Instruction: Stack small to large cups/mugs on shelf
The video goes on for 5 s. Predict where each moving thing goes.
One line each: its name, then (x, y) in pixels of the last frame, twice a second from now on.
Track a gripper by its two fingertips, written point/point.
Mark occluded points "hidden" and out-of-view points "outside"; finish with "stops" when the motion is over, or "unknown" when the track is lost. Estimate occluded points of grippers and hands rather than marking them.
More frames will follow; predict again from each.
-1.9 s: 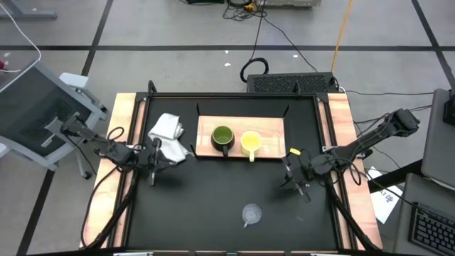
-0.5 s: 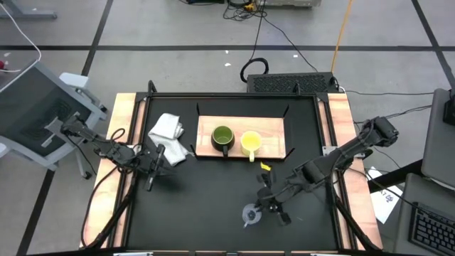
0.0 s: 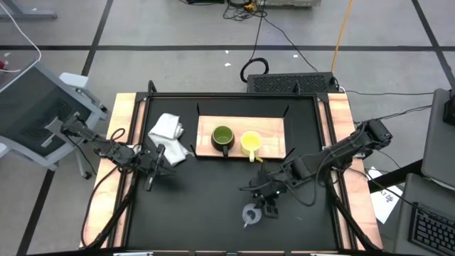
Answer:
small clear plastic cup: (252, 214) (252, 214) (252, 213) (256, 212) (261, 212) (265, 210) (267, 196) (269, 183) (271, 170) (273, 157) (274, 149)
right gripper: (249, 213)/(251, 215) (247, 211)/(252, 218) (249, 211)/(253, 218) (253, 209)/(257, 216) (257, 208)/(262, 215) (261, 206)/(267, 212) (263, 193)/(269, 198) (265, 179)/(271, 185) (267, 165)/(273, 171) (270, 152)/(276, 158) (271, 144)/(277, 149)

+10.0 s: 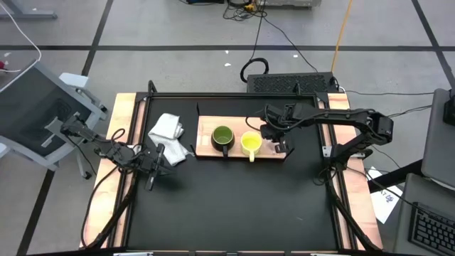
right gripper: (272, 142)/(274, 144) (272, 142)/(274, 144) (272, 139)/(273, 141) (279, 141)/(279, 142) (289, 143)/(289, 145) (296, 161)/(297, 164) (296, 173)/(298, 174) (301, 181)/(302, 183) (307, 178)/(308, 179) stops

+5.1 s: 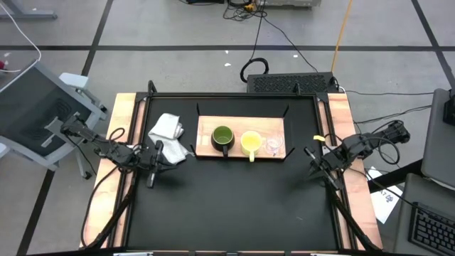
right gripper: (307, 176)/(309, 178) (305, 178)/(306, 179) (300, 177)/(301, 178) (299, 178)/(300, 179) stops

